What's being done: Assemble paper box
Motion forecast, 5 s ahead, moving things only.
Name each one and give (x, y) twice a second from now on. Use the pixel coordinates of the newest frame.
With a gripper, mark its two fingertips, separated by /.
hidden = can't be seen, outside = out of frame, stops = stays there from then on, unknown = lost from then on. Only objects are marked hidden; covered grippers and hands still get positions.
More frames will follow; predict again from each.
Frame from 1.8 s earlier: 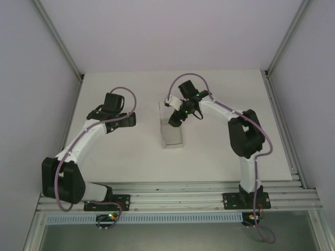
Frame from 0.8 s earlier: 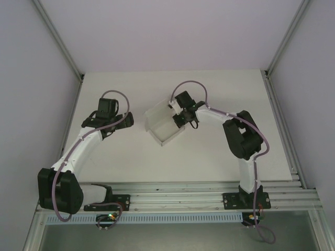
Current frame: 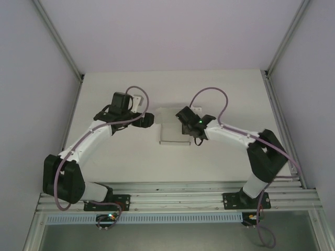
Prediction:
white paper box: (174, 127) (174, 127) (174, 127) (175, 125) (175, 120) (176, 110) (176, 112) (174, 117) (172, 130) (171, 136) (172, 135)
robot's left gripper: (134, 113)/(151, 116) (147, 110)/(158, 116) (157, 114)/(162, 118) (160, 114)/(160, 114) (160, 105)/(160, 105) (162, 98)/(163, 98) (164, 106)/(164, 106) (161, 116)/(166, 116) (152, 118)/(170, 120) (142, 124)/(160, 123) (147, 133)/(160, 131)
robot's right gripper: (187, 127)/(199, 127) (185, 112)/(199, 102) (186, 115)/(192, 109) (191, 116)/(192, 115) (190, 108)/(190, 108) (190, 101)/(190, 101) (190, 109)/(190, 109) (188, 116)/(188, 116) (185, 122)/(185, 122) (182, 128)/(186, 127) (184, 138)/(193, 136)

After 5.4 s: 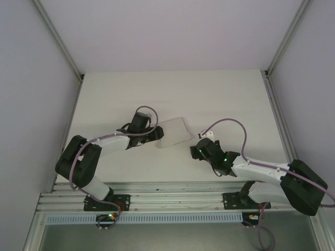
white paper box: (174, 132) (172, 130) (170, 126) (172, 123) (179, 120) (186, 117) (187, 120) (186, 122) (184, 124) (179, 129) (176, 130)
robot's left gripper: (153, 133)/(161, 131) (156, 128)/(159, 127) (156, 125)/(157, 124) (155, 125)/(156, 124) (151, 121)/(158, 116) (161, 112)/(175, 126) (167, 116)/(174, 134) (170, 115)/(176, 130) (173, 120)/(175, 128) (165, 127)/(167, 135) (165, 128)/(167, 136)
robot's right gripper: (193, 147)/(208, 143) (192, 128)/(209, 127) (180, 125)/(194, 128) (174, 123)/(181, 127) (176, 120)/(180, 123) (192, 115)/(195, 120) (192, 120)/(194, 127) (192, 120)/(194, 128) (190, 117)/(194, 130) (208, 107)/(218, 114) (192, 120)/(200, 117)

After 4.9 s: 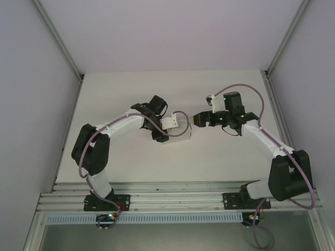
robot's left gripper: (165, 129)/(167, 137) (165, 128)/(167, 136) (165, 128)/(168, 135) (165, 128)/(168, 135) (166, 124)/(170, 136) (165, 117)/(172, 135) (148, 118)/(157, 125) (151, 125)/(158, 130) (153, 123)/(158, 127) (152, 125)/(156, 128) (153, 125)/(155, 126)
robot's right gripper: (193, 119)/(202, 116) (190, 120)/(195, 117) (190, 119)/(190, 119) (189, 121)/(189, 121) (187, 122)/(187, 122) stops

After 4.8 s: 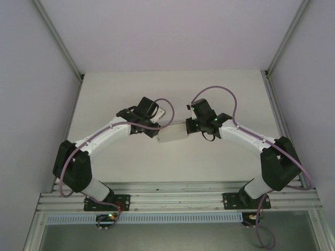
robot's left gripper: (152, 124)/(156, 127) (155, 126)/(155, 126) (155, 126)/(155, 126) (154, 126)/(154, 126) (155, 127)/(155, 127) (155, 127)/(156, 127) (155, 128)/(157, 128) (153, 127)/(160, 128) (144, 119)/(158, 119) (153, 127)/(160, 126) (157, 124)/(157, 124)
robot's right gripper: (187, 124)/(187, 124) (187, 124)/(187, 124) (185, 126)/(185, 126) (185, 127)/(185, 127) (185, 128)/(185, 128) (177, 127)/(190, 124) (184, 120)/(194, 120) (183, 125)/(192, 126) (183, 126)/(190, 127) (183, 126)/(188, 127) (184, 124)/(186, 124)

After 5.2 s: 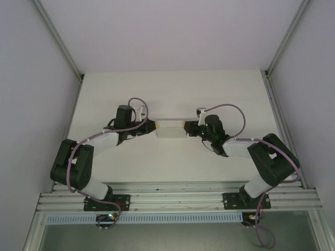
white paper box: (171, 129) (171, 129) (171, 129) (172, 126) (172, 124) (175, 125) (180, 127) stops
robot's left gripper: (157, 124)/(157, 124) (149, 114)/(162, 111) (123, 110)/(141, 107) (108, 122)/(126, 117) (107, 123)/(125, 118) (108, 123)/(125, 118) (110, 124)/(127, 119) (103, 120)/(122, 116) (98, 125)/(116, 122) (92, 123)/(111, 120) (92, 120)/(111, 117)
robot's right gripper: (184, 124)/(186, 124) (180, 121)/(189, 121) (168, 123)/(177, 110) (166, 134)/(167, 118) (170, 130)/(170, 123) (176, 121)/(177, 115) (179, 135)/(179, 117) (190, 128)/(202, 112) (221, 131)/(240, 127) (222, 113)/(240, 112) (222, 113)/(239, 112)

